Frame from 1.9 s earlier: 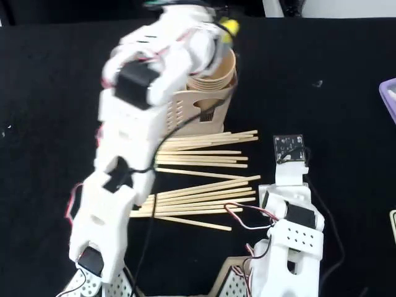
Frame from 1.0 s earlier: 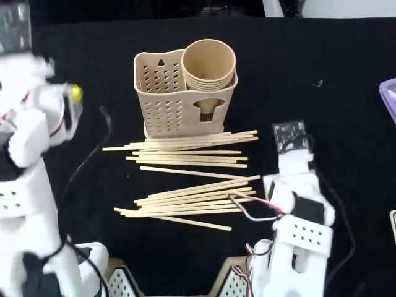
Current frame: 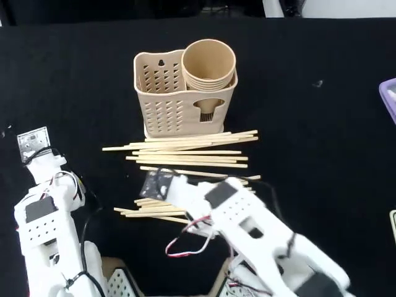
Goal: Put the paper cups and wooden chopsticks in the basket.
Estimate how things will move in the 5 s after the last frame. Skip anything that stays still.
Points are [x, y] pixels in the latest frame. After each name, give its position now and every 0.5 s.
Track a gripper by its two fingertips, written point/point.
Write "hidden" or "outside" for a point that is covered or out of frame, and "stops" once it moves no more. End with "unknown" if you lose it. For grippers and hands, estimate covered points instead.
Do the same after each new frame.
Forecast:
wooden chopstick: [204, 186] [204, 186] [204, 186] [204, 186] [204, 186] [204, 186] [204, 186] [204, 183] [203, 178] stops
wooden chopstick: [197, 205] [192, 214] [187, 215] [183, 214] [179, 213] [174, 192] [181, 198] [184, 200] [186, 199] [192, 203] [195, 206]
wooden chopstick: [179, 210] [179, 213] [178, 214] [176, 215] [174, 215] [181, 195] [189, 197] [191, 200] [191, 200] [190, 202] [187, 206]
wooden chopstick: [184, 213] [184, 215] [181, 216] [179, 217] [176, 218] [181, 220] stops
right gripper: [198, 226]/[212, 202] [196, 220]/[209, 198] [192, 218]/[202, 200] [188, 216]/[195, 203] [184, 215]/[188, 207] [183, 202]/[190, 192] [188, 209]/[201, 189] [187, 208]/[201, 189] [186, 204]/[196, 189] [187, 204]/[196, 191] [183, 210]/[197, 190]

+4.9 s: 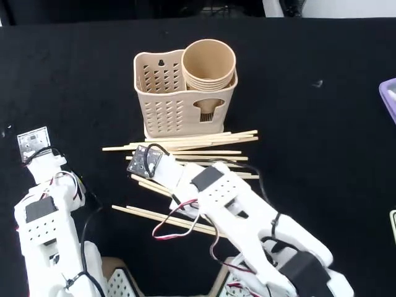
wooden chopstick: [193, 204] [202, 212] [203, 211] [204, 210] [204, 210] [204, 211] [203, 213] [204, 212] [204, 212] [205, 211] [206, 209]
wooden chopstick: [189, 202] [176, 224] [164, 239] [158, 249] [158, 249] [160, 245] [166, 235] [169, 234] [172, 230] [171, 228] [170, 227]
wooden chopstick: [183, 221] [183, 221] [183, 222] [183, 223] [180, 228] [179, 232] [182, 232] [183, 231] [183, 230] [179, 229] [175, 227]
wooden chopstick: [170, 222] [170, 222] [170, 222] [170, 223] [167, 228] [166, 231] [168, 231] [170, 232] [171, 231] [167, 228] [163, 225]
left gripper: [69, 205]/[57, 209] [69, 205]/[57, 209] [69, 205]/[57, 209] [65, 207]/[52, 212] [54, 212]/[42, 217] [48, 215]/[36, 221] stops
right gripper: [186, 207]/[199, 187] [172, 225]/[186, 202] [168, 236]/[181, 212] [163, 241]/[175, 216] [155, 245]/[165, 220] [154, 245]/[163, 222] [162, 236]/[172, 215] [165, 234]/[174, 216] [165, 221]/[176, 200] [165, 220]/[175, 202] [166, 223]/[173, 211]

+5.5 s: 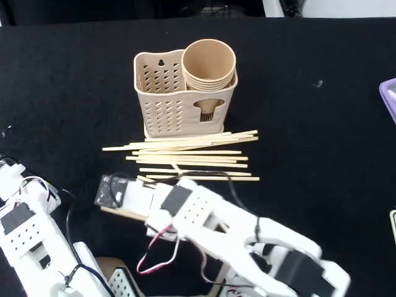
wooden chopstick: [207, 207] [186, 190] [173, 179] [143, 202] stops
wooden chopstick: [168, 226] [168, 187] [162, 155] [147, 109] [144, 53] [187, 129] [208, 163] [211, 171] [215, 181] [219, 193] [223, 204]
wooden chopstick: [170, 225] [169, 186] [163, 152] [146, 104] [140, 42] [154, 65] [168, 77] [173, 80] stops
wooden chopstick: [158, 222] [154, 181] [147, 145] [130, 97] [134, 32] [149, 67] [154, 83] stops
right gripper: [167, 225]/[171, 219] [163, 187]/[168, 181] [151, 150]/[157, 144] [128, 103]/[140, 93] [126, 34]/[139, 25] [138, 39]/[165, 33] [157, 58]/[191, 51] [192, 142]/[220, 130] [213, 200]/[235, 184] [218, 208]/[236, 193] [219, 208]/[232, 195]

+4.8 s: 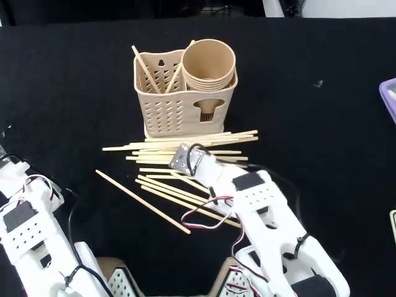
wooden chopstick: [192, 194] [192, 194] [192, 196] [193, 192] [192, 178] [200, 200] [200, 200] [200, 199] [198, 194] [199, 196] [200, 198]
wooden chopstick: [191, 199] [191, 199] [191, 199] [194, 195] [191, 181] [199, 204] [199, 204] [198, 203] [194, 198] stops
wooden chopstick: [222, 201] [224, 207] [222, 213] [223, 214] [222, 213] [221, 213] [221, 213] [219, 212] [209, 204] [208, 206] [207, 208]
right gripper: [219, 207]/[233, 194] [218, 210]/[231, 198] [214, 214]/[220, 207] [214, 206]/[219, 200] [210, 193]/[215, 187] [219, 215]/[227, 203] [215, 217]/[228, 200] [206, 218]/[220, 196] [204, 205]/[213, 194] [206, 209]/[214, 196] [207, 212]/[216, 199]

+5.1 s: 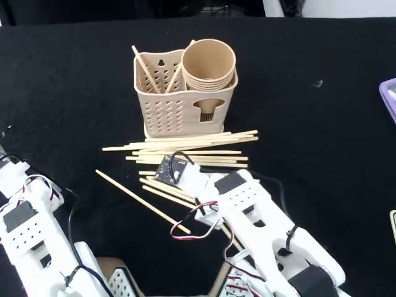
wooden chopstick: [200, 198] [200, 199] [201, 198] [201, 198] [201, 199] [201, 199] [201, 199] [201, 200] [201, 204] [205, 205] [209, 206]
wooden chopstick: [197, 208] [196, 206] [196, 211] [196, 213] stops
wooden chopstick: [207, 208] [207, 208] [206, 209] [205, 209] [203, 209] [202, 209] [201, 210] [201, 210] [203, 209] [208, 208] [216, 207]
right gripper: [207, 213]/[216, 200] [209, 212]/[216, 203] [208, 213]/[217, 200] [208, 213]/[217, 200] [208, 213]/[217, 201] [207, 215]/[218, 200] [204, 214]/[218, 195] [200, 213]/[214, 193] [198, 217]/[210, 199] [204, 214]/[213, 201] [211, 210]/[216, 203]

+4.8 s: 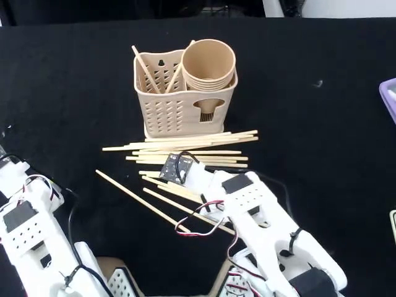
wooden chopstick: [210, 204] [206, 209] [206, 204] [199, 175] [177, 123] [136, 44] [126, 32] [139, 54] [151, 75] [156, 84] [156, 84]
wooden chopstick: [197, 197] [192, 204] [191, 197] [185, 168] [169, 121] [132, 42] [124, 30] [135, 52] [147, 74] [152, 82] [152, 82]
right gripper: [212, 208]/[218, 200] [208, 213]/[213, 206] [208, 205]/[213, 199] [196, 175]/[202, 169] [170, 127]/[178, 119] [131, 51]/[143, 43] [112, 15]/[126, 8] [124, 22]/[147, 16] [137, 29]/[167, 23] [147, 87]/[175, 76] [156, 179]/[175, 160]

